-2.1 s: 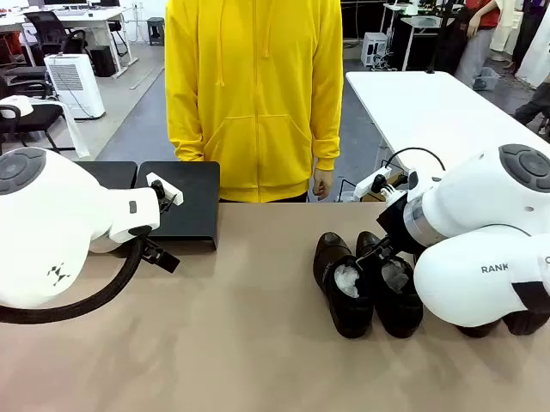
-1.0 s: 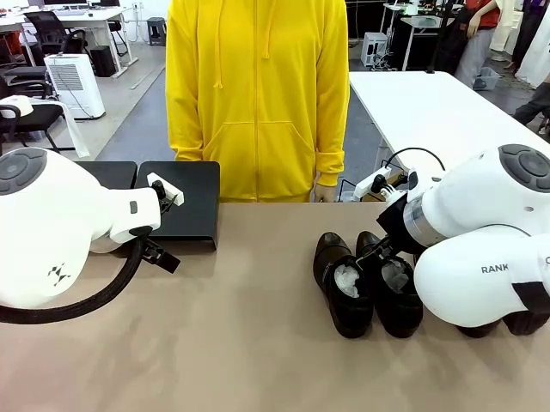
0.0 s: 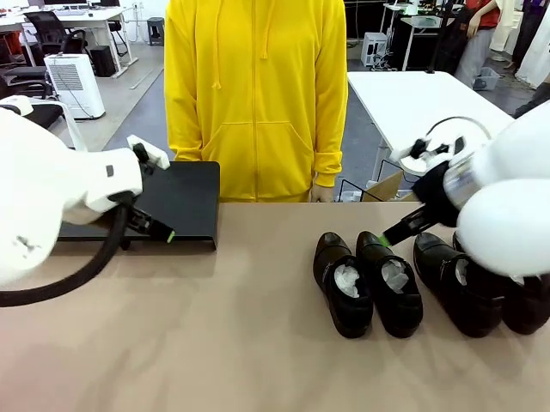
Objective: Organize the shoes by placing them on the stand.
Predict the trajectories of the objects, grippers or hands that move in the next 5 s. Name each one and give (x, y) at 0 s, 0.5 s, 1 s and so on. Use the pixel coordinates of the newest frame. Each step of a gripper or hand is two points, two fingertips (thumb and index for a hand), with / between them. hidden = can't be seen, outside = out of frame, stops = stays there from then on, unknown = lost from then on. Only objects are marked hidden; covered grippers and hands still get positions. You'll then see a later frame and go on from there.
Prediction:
black leather shoe: (459, 285) (459, 285) (459, 285) (459, 285) (439, 255) (380, 200) (303, 143) (283, 125) (277, 123) (278, 121) (282, 118)
brown wooden shoe brush: hidden hidden hidden hidden hidden hidden hidden hidden (253, 108) (266, 100) (268, 99)
human hand on the left: outside outside outside (202, 178)/(197, 189) (199, 180)/(193, 191) outside outside outside (260, 99)/(265, 101) (277, 89)/(282, 84) (279, 89)/(286, 84)
human hand on the right: (313, 206)/(319, 213) (340, 195)/(349, 199) (379, 197)/(397, 201) (423, 246)/(466, 247) (416, 235)/(455, 233) (367, 181)/(388, 194) (299, 124)/(304, 157) (285, 105)/(281, 145) (288, 104)/(280, 141) (294, 102)/(284, 136) (299, 101)/(289, 133)
robot's left gripper: (167, 236)/(134, 217) (121, 206)/(93, 197) (76, 197)/(50, 194) stops
robot's right gripper: (416, 224)/(385, 240) (484, 201)/(458, 206) (523, 203)/(505, 200) (525, 205)/(508, 201) (526, 205)/(508, 202) (526, 205)/(508, 202) (526, 206)/(507, 202) (503, 205)/(475, 204) (491, 208)/(456, 211) (505, 211)/(462, 214) (528, 225)/(465, 233)

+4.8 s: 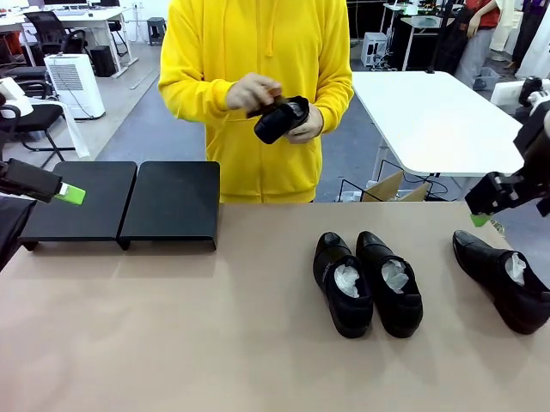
black leather shoe: (281, 119) (283, 116) (283, 108) (290, 105) (288, 108) (291, 125) (293, 137) (293, 140) (291, 142) (291, 143) (290, 138)
brown wooden shoe brush: (264, 102) (275, 95) (262, 96) (266, 96) (257, 106) (264, 115) (270, 124) (274, 127) (273, 125) (272, 126) (267, 130)
human hand on the left: (275, 90)/(281, 86) (285, 87)/(294, 81) (270, 84)/(276, 79) (271, 84)/(276, 82) (262, 90)/(262, 100) (270, 100)/(273, 108) (279, 108)/(284, 116) (283, 111)/(290, 118) (282, 110)/(289, 116) (283, 112)/(290, 122) (275, 117)/(280, 131)
human hand on the right: (297, 102)/(288, 134) (301, 100)/(290, 131) (304, 96)/(287, 124) (310, 99)/(289, 123) (308, 101)/(291, 122) (304, 111)/(300, 129) (302, 117)/(305, 133) (301, 115)/(307, 134) (300, 116)/(314, 138) (299, 118)/(314, 138) (299, 116)/(310, 137)
robot's right gripper: (534, 213)/(475, 219) (474, 246)/(419, 256) (418, 274)/(369, 279) (397, 275)/(369, 275) (395, 273)/(367, 271) (389, 280)/(363, 278) (377, 282)/(352, 280) (372, 287)/(348, 284) (372, 291)/(348, 289) (373, 294)/(350, 294) (363, 295)/(358, 295)

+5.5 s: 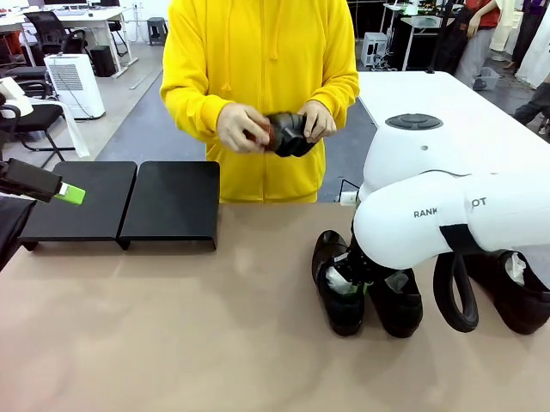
black leather shoe: (338, 282) (306, 282) (278, 293) (264, 306) (263, 310) stops
black leather shoe: (290, 134) (290, 119) (302, 108) (316, 105) (324, 109) (330, 112) (330, 112) (333, 113) (328, 119) (328, 121) (332, 124)
brown wooden shoe brush: (262, 135) (268, 114) (278, 100) (287, 93) (290, 92) (293, 91) (297, 89) (297, 94) (310, 95) (308, 101) (309, 102)
human hand on the left: (267, 122)/(268, 140) (267, 100)/(268, 109) (277, 85)/(281, 85) (289, 78)/(297, 73) (295, 77)/(303, 72) (302, 76)/(309, 71) (307, 76)/(314, 72) (310, 80)/(317, 78) (326, 82)/(336, 78) (323, 87)/(331, 83) (321, 89)/(327, 87)
human hand on the right: (299, 114)/(307, 136) (305, 99)/(300, 134) (318, 93)/(309, 130) (327, 93)/(318, 127) (327, 94)/(313, 126) (328, 95)/(311, 128) (337, 96)/(323, 135) (347, 99)/(344, 141) (351, 99)/(350, 138) (347, 99)/(356, 135) (345, 102)/(352, 150)
robot's left gripper: (77, 198)/(49, 195) (77, 198)/(50, 195) (77, 198)/(49, 195) (77, 198)/(49, 195) (77, 198)/(49, 195) (77, 198)/(49, 195) (77, 198)/(49, 195) (77, 198)/(49, 195) (80, 199)/(52, 195) (178, 231)/(141, 215) (211, 246)/(168, 230)
robot's right gripper: (360, 293)/(358, 293) (333, 279)/(331, 279) (295, 316)/(293, 316) (281, 322)/(279, 321) (280, 329)/(274, 328) (297, 327)/(267, 323) (312, 324)/(263, 318) (312, 326)/(263, 320) (319, 321)/(270, 315) (426, 278)/(375, 255) (443, 276)/(392, 251)

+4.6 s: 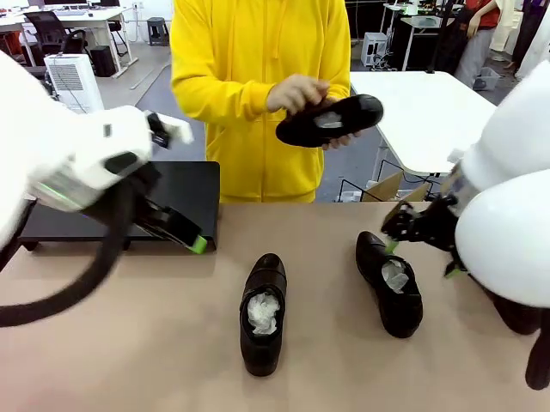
black leather shoe: (263, 314) (263, 314) (263, 314) (263, 314) (263, 314) (263, 314) (263, 314) (265, 315) (239, 274) (153, 231) (66, 189)
black leather shoe: (329, 121) (335, 123) (349, 121) (345, 119) (343, 124) (358, 116) (347, 100) (342, 113) (323, 140) (351, 158) (379, 176)
brown wooden shoe brush: (306, 103) (305, 104) (284, 116) (299, 109) (309, 100) (305, 104) (304, 100) (284, 112) hidden hidden (240, 143)
human hand on the left: (321, 88)/(328, 85) (317, 92)/(323, 89) (298, 105)/(306, 102) (313, 94)/(320, 93) (329, 83)/(325, 94) (307, 94)/(312, 106) (305, 87)/(310, 99) (287, 101)/(293, 114) outside outside (242, 133)/(242, 154)
human hand on the right: (346, 100)/(358, 135) (347, 102)/(357, 149) (353, 100)/(378, 142) (357, 99)/(379, 130) (357, 103)/(372, 144) (352, 95)/(345, 140) (327, 106)/(344, 128) (335, 130)/(356, 144) (322, 112)/(340, 136) (344, 134)/(367, 144) (366, 155)/(393, 153)
robot's left gripper: (196, 244)/(157, 227) (211, 248)/(169, 231) (279, 293)/(230, 276) (306, 323)/(257, 310) (318, 337)/(270, 325) (312, 332)/(272, 324) (295, 329)/(279, 326) (286, 328)/(285, 327) (259, 292)/(257, 292) (106, 209)/(104, 208) (61, 203)/(59, 203)
robot's right gripper: (441, 274)/(390, 248) (445, 276)/(393, 250) (489, 268)/(438, 238) (483, 268)/(432, 239) stops

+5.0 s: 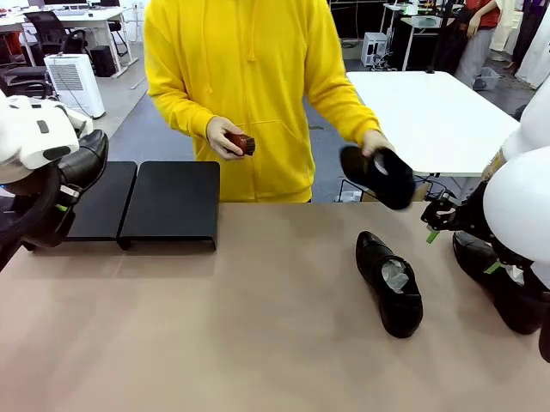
black leather shoe: (66, 189) (61, 182) (56, 174) (51, 174) (48, 182) (47, 179) (52, 178) (53, 186) (53, 191) stops
black leather shoe: (379, 176) (408, 219) (438, 262) (455, 288) stops
black leather shoe: (504, 282) (504, 282) (504, 282) (504, 282) (504, 282) (504, 282) (504, 282) (504, 282) (467, 251) (373, 174) (308, 122)
brown wooden shoe brush: (240, 143) (244, 146) (248, 149) (248, 150) (244, 148) (241, 144) (245, 142) (250, 145) (254, 144) (254, 138) (244, 132)
human hand on the left: (242, 133)/(242, 154) (247, 136)/(244, 157) (252, 139)/(247, 160) (253, 140)/(248, 161) (247, 138)/(246, 159) (244, 133)/(246, 154) (248, 131)/(249, 153) (254, 135)/(250, 157) (257, 135)/(252, 156) (258, 128)/(257, 149) (247, 120)/(249, 141)
human hand on the right: (366, 155)/(393, 153) (396, 195)/(424, 192) (426, 235)/(456, 232) (414, 236)/(439, 234) (345, 192)/(356, 192) (315, 195)/(321, 199) (357, 197)/(371, 198) (435, 241)/(472, 239) (449, 236)/(484, 239) (368, 155)/(363, 175) (308, 101)/(288, 137)
robot's left gripper: (61, 203)/(59, 203) (61, 208)/(59, 207) (25, 185)/(23, 185) (58, 189)/(57, 189) (35, 195)/(33, 194) (47, 193)/(46, 193) (52, 190)/(51, 189) (61, 196)/(47, 194) (68, 183)/(32, 177) (75, 191)/(31, 184) (80, 189)/(37, 182)
robot's right gripper: (483, 268)/(432, 239) (483, 266)/(430, 238) (508, 282)/(444, 252) (519, 289)/(452, 259) stops

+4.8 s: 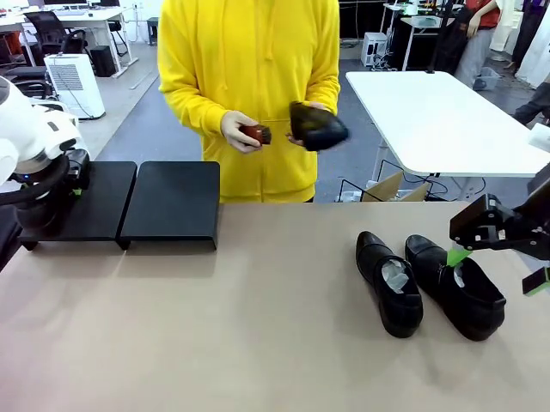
black leather shoe: (390, 284) (390, 284) (390, 284) (390, 284) (390, 284) (390, 284) (390, 284) (390, 284) (389, 284) (380, 270) (318, 288)
black leather shoe: (317, 127) (294, 113) (281, 112) (279, 106) (287, 106) (292, 98) (294, 96) (292, 100) (291, 98) (291, 97) (298, 107)
brown wooden shoe brush: (254, 135) (229, 127) (231, 106) (259, 94) (270, 90) (271, 88) (267, 92) (266, 94) (270, 88) (265, 80) (258, 87)
human hand on the left: (258, 124)/(260, 144) (231, 115)/(233, 136) (232, 94)/(233, 107) (265, 82)/(272, 79) (278, 76)/(286, 70) (277, 72)/(285, 67) (272, 77)/(278, 73) (271, 80)/(277, 76) (273, 73)/(279, 70) (270, 66)/(275, 68) (268, 75)/(272, 80)
human hand on the right: (320, 106)/(290, 137) (290, 92)/(284, 136) (280, 91)/(278, 134) (297, 90)/(282, 129) (308, 92)/(292, 128) (312, 92)/(288, 120) (315, 93)/(286, 119) (312, 94)/(288, 125) (311, 97)/(296, 124) (310, 99)/(306, 112) (309, 95)/(306, 104)
robot's left gripper: (74, 190)/(31, 184) (92, 186)/(46, 184) (127, 233)/(80, 236) stops
robot's right gripper: (520, 289)/(453, 259) (520, 289)/(453, 259) (520, 289)/(453, 259) (484, 280)/(422, 268) (405, 285)/(359, 288) (392, 286)/(348, 290) (392, 288)/(348, 290) (383, 292)/(352, 293) (377, 292)/(367, 293) (375, 282)/(373, 282) (302, 286)/(300, 286)

